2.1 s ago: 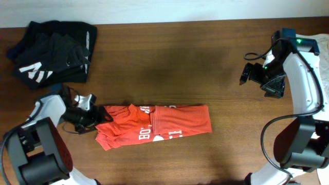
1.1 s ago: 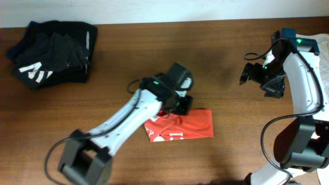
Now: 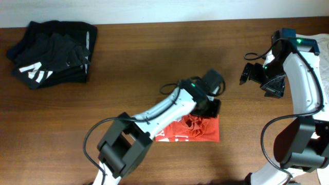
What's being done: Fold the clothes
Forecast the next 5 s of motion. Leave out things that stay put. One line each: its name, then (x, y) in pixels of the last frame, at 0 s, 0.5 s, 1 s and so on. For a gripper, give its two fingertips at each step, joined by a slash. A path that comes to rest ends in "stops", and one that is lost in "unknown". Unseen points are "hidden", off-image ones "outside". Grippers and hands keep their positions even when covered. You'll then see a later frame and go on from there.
red T-shirt with white lettering: (187, 127) (187, 127) (187, 127) (194, 130) (196, 129) (193, 127) stops
robot's left gripper: (212, 113)/(212, 113) (191, 106)/(210, 108) (204, 109)/(204, 109) (203, 114)/(219, 120) (181, 123)/(191, 128) (191, 138)/(191, 138) (202, 127)/(217, 136) (201, 116)/(211, 121) (220, 111)/(220, 111) (220, 116)/(239, 128) (195, 134)/(205, 142)

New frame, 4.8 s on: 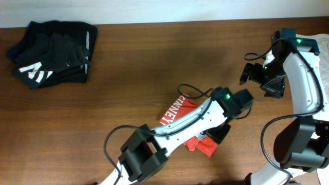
red T-shirt with white lettering: (192, 125) (193, 126) (203, 132) (211, 137) (211, 137) (208, 132) (210, 133) (212, 134) (214, 135) (199, 123) (155, 86)
robot's left gripper: (200, 127)/(215, 138) (201, 134)/(201, 134) (218, 143)/(221, 145) (244, 144)/(259, 157) (203, 118)/(203, 118) (198, 113)/(201, 114) (219, 128)/(222, 129) (230, 134)/(241, 142) (166, 100)/(188, 108) (193, 129)/(202, 132) (138, 88)/(140, 88)

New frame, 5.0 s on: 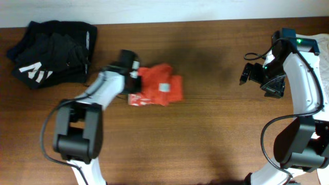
red T-shirt with white lettering: (155, 86) (101, 67) (47, 47) (45, 50) (42, 50) stops
robot's left gripper: (138, 88)/(140, 88) (75, 37)/(77, 36) (22, 59)/(25, 57) (27, 36)/(27, 36) (38, 48)/(47, 42) (4, 30)/(23, 18) (25, 44)/(46, 34) (42, 73)/(70, 60) (102, 93)/(132, 100) (102, 104)/(130, 116) (77, 113)/(107, 115)

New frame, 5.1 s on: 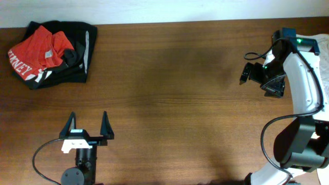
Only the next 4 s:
robot's right gripper: (241, 83)/(264, 95) (241, 83)/(264, 95) (241, 83)/(264, 95) (263, 68)/(291, 80) (244, 101)/(272, 103) (235, 108)/(261, 107) (229, 113)/(256, 110) stops

